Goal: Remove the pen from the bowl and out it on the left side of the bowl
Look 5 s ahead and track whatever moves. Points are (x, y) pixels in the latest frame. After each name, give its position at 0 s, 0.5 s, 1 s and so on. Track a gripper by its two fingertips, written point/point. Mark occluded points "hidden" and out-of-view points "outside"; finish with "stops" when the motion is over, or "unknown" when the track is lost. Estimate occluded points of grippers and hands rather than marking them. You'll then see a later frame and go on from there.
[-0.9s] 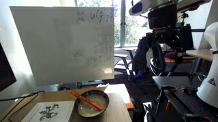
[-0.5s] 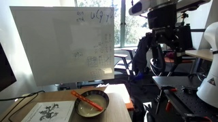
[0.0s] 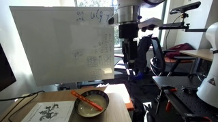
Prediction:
orange pen: (87, 101) (87, 101) (87, 101) (87, 101) (86, 101) (85, 101) (84, 98) (90, 103) (103, 117) hidden hidden
gripper: (126, 63)/(131, 68) (102, 80)/(98, 89) (91, 91)/(83, 100) (91, 97)/(83, 106) (92, 103)/(87, 108) (90, 106)/(89, 107) (89, 98)/(89, 99) (100, 105)/(100, 106) (114, 119)/(115, 120) outside (104, 112)/outside

